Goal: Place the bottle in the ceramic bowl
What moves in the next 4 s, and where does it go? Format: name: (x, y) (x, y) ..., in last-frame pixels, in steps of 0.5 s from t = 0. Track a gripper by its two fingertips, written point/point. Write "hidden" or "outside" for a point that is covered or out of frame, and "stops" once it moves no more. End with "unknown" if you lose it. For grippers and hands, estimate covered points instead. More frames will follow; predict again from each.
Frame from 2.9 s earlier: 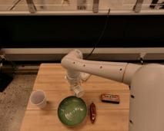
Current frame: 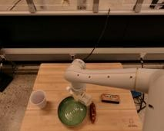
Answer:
clear plastic bottle with white label: (80, 97) (79, 98) (77, 102) (75, 105) (74, 108) (74, 109) stops
robot's right gripper: (81, 98)/(80, 99) (79, 100)/(78, 101) (77, 103)/(76, 104) (76, 107)/(76, 108) (76, 109)/(75, 111) (78, 106)/(71, 118) (79, 103)/(69, 120) (80, 101)/(70, 117) (81, 97)/(71, 113)

